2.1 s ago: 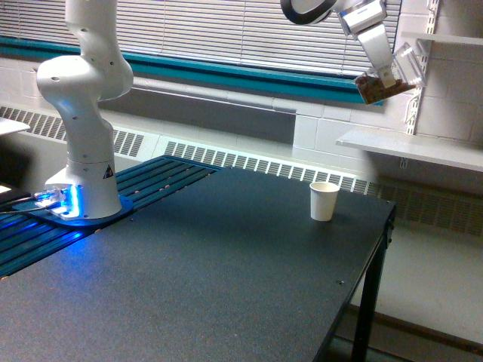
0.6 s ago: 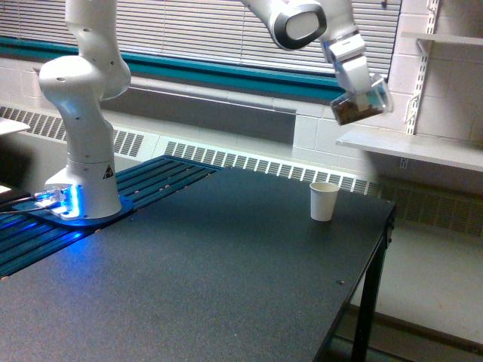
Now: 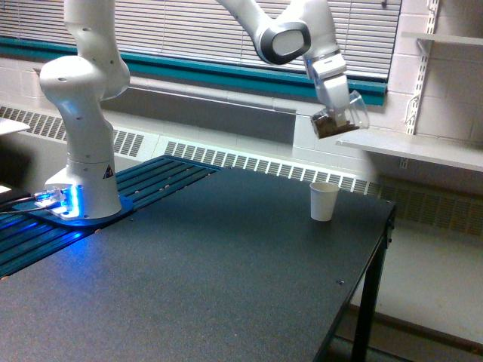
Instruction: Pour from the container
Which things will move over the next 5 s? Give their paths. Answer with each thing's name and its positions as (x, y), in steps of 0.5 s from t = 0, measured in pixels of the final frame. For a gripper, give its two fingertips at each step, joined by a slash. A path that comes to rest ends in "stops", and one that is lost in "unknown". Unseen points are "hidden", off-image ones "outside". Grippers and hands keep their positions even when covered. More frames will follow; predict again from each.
clear plastic container: (340, 116) (322, 130) (311, 142) (305, 153) (302, 163) (299, 169) (300, 171) (303, 171) stops
brown granular contents: (331, 128) (313, 142) (302, 152) (295, 162) (292, 171) (290, 177) (291, 179) (294, 178) stops
gripper: (340, 123)/(339, 122) (321, 137)/(320, 136) (308, 148)/(308, 147) (302, 158)/(301, 158) (300, 167)/(299, 167) (295, 175)/(294, 174) (297, 176)/(296, 175) (300, 175)/(299, 174) stops

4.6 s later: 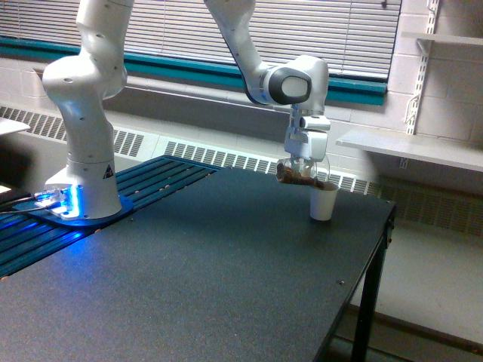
clear plastic container: (304, 170) (305, 169) (305, 169) (304, 168) (304, 167) (304, 166) (304, 165) (304, 163) (306, 162) (308, 158) (311, 154)
brown granular contents: (296, 177) (298, 178) (303, 181) (308, 184) (312, 187) (318, 193) (321, 197) (322, 200) stops
gripper: (300, 174)/(299, 174) (302, 173)/(301, 173) (300, 173)/(299, 173) (300, 171)/(299, 171) (300, 170)/(299, 170) (300, 170)/(299, 169) (300, 169)/(298, 168) (300, 167)/(299, 167) (302, 165)/(301, 164) (306, 159)/(305, 159) (308, 157)/(306, 156)

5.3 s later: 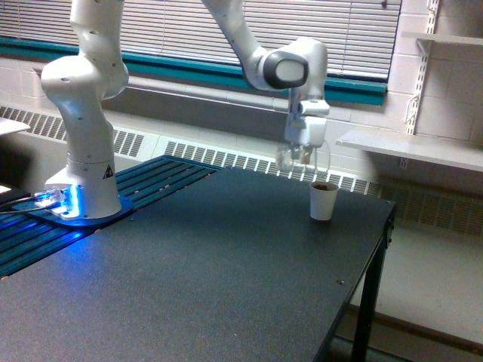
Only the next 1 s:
clear plastic container: (304, 158) (268, 195) (293, 189)
gripper: (302, 161)/(301, 161) (268, 195)/(268, 194) (290, 196)/(290, 195)

